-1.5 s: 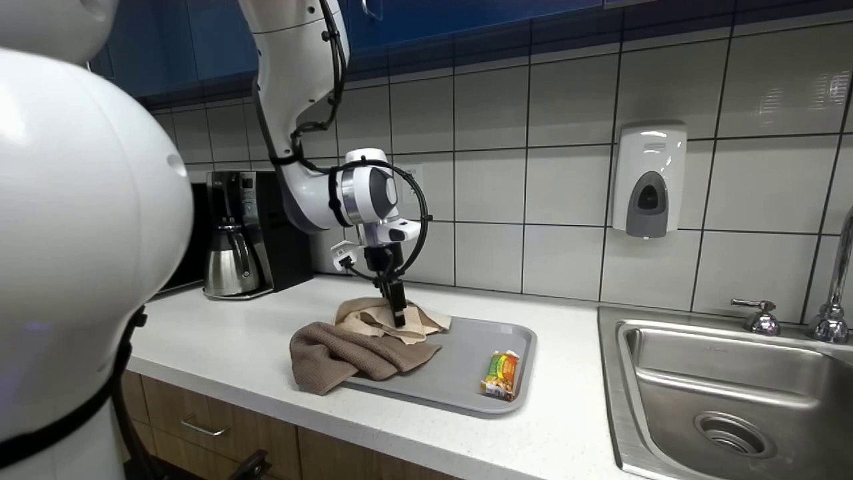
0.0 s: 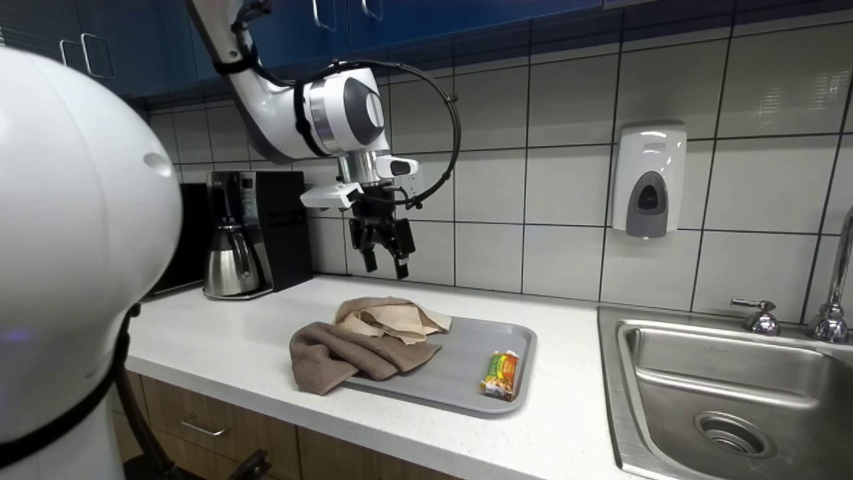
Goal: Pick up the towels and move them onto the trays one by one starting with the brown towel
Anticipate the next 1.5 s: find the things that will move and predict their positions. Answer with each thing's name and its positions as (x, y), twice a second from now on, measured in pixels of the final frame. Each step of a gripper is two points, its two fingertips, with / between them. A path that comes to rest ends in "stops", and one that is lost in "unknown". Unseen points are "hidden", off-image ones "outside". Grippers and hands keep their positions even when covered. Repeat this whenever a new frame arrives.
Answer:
gripper: (404, 277)/(373, 271) (396, 267)/(361, 262) (389, 258)/(352, 253) (387, 259)/(350, 255)

